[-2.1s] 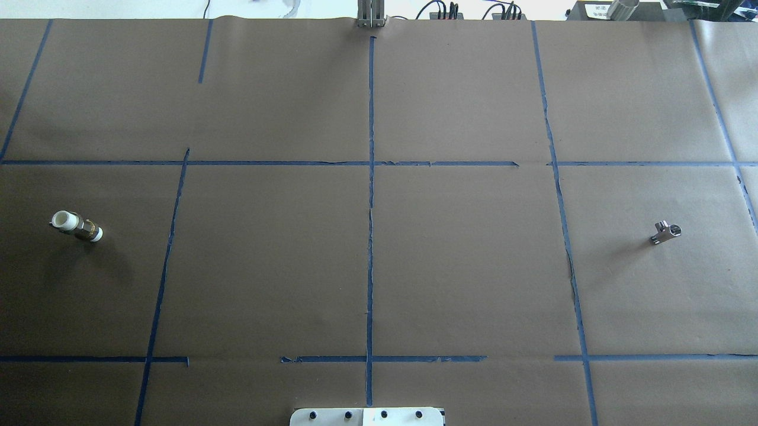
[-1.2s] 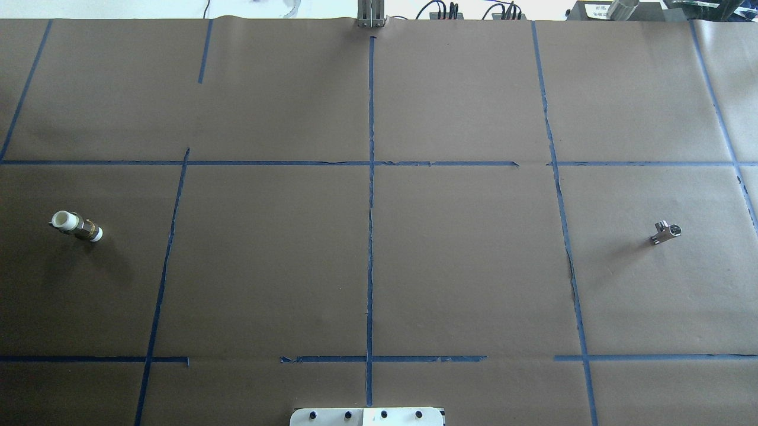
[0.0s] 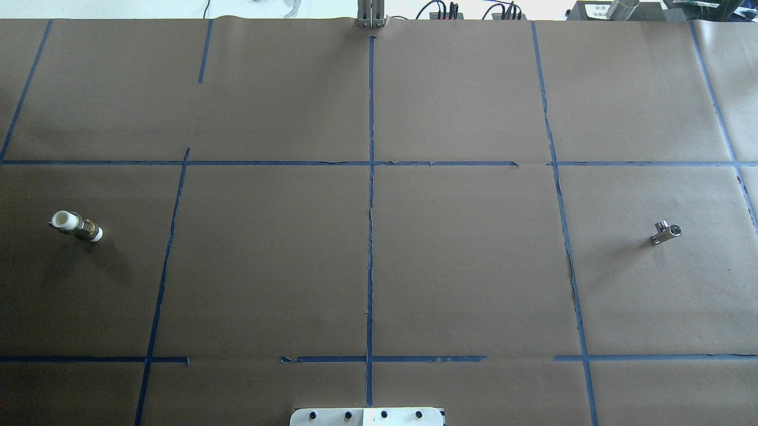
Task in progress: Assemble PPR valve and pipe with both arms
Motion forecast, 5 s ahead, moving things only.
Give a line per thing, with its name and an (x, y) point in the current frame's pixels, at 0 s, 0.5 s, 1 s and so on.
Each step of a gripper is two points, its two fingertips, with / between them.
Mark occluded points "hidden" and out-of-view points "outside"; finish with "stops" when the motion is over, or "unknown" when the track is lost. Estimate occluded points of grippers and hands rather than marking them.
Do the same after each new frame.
white and brass PPR valve: (77, 226) (77, 226) (77, 226) (77, 226) (77, 226) (77, 226) (78, 226) (87, 225) (111, 217) (203, 211) (297, 221)
robot's left gripper: outside outside/(5, 220) (13, 218)/(61, 221) (28, 221)/(75, 226) (46, 220)/(92, 225) (53, 222)/(93, 226) (57, 225)/(88, 229) (71, 222)/(90, 224) (90, 208)/(107, 210) (174, 194)/(191, 195) (289, 218)/(307, 218)

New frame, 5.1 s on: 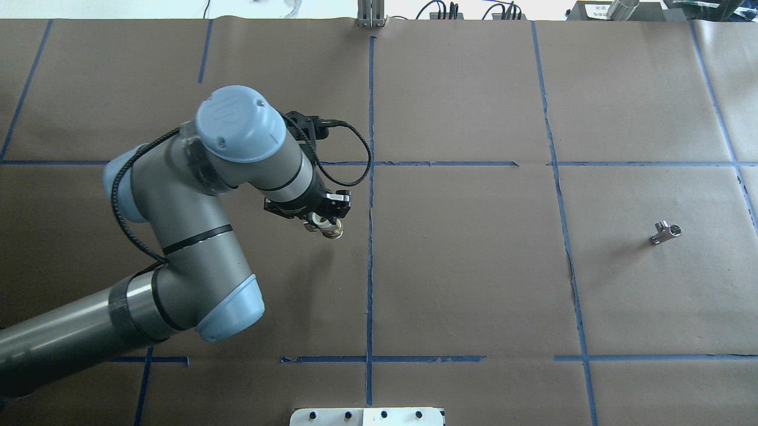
white and brass PPR valve: (324, 225) (345, 229) (366, 234) stops
robot's left gripper: (313, 220)/(331, 219) (350, 222)/(368, 222) (357, 229)/(375, 230) (359, 232)/(377, 232) (358, 232)/(377, 232) (352, 229)/(391, 230) (340, 226)/(383, 223) (332, 220)/(377, 217) (331, 220)/(376, 216) (326, 222)/(369, 218) (325, 215)/(368, 210)
robot's right gripper: outside outside outside outside outside (755, 214)/outside (666, 222)/(708, 214) (657, 236)/(699, 227) (650, 242)/(691, 234) (641, 237)/(678, 229) (646, 235)/(663, 232)

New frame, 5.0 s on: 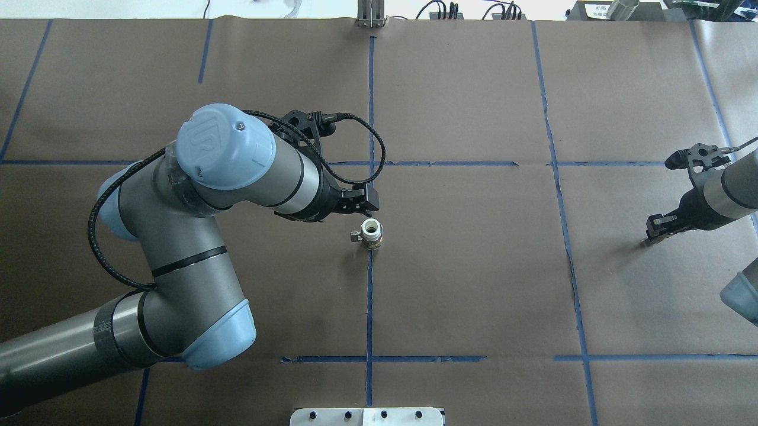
small metal pipe fitting: (660, 233) (634, 225) (520, 217) (416, 219) (384, 224) (373, 225) stops
robot's left gripper: (325, 216)/(368, 211) (312, 209)/(357, 203) (272, 217)/(316, 211) (248, 226)/(292, 220) (238, 229)/(283, 223) stops
robot's right gripper: (646, 235)/(664, 232) (620, 226)/(634, 225) (490, 211)/(504, 215) (398, 212)/(413, 219) (369, 221)/(383, 228) (363, 220)/(377, 227) (363, 219)/(377, 226) (364, 219)/(378, 226) (365, 219)/(379, 226) (366, 218)/(380, 225) (357, 213)/(389, 228)

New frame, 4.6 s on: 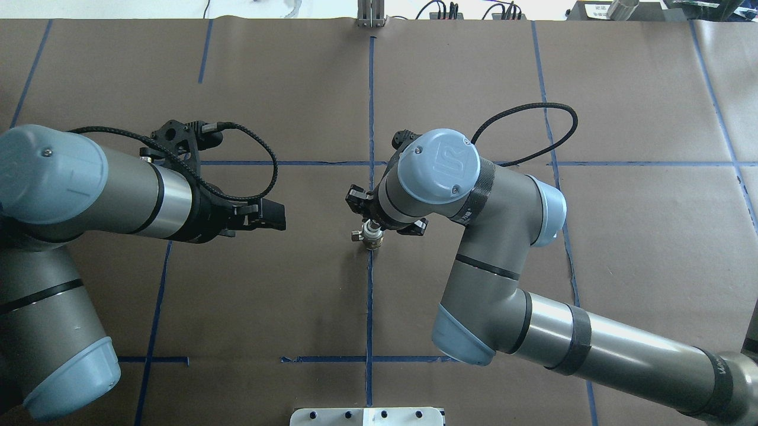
robot's left gripper: (237, 230)/(282, 223) (236, 230)/(282, 223) (205, 237)/(251, 234) (126, 231)/(170, 239) (1, 185)/(39, 202) outside outside outside outside outside outside
robot's right gripper: (366, 218)/(381, 225) (353, 210)/(393, 229) (387, 201)/(433, 222) (523, 180)/(570, 192) (693, 172)/(738, 169) outside outside outside outside outside outside

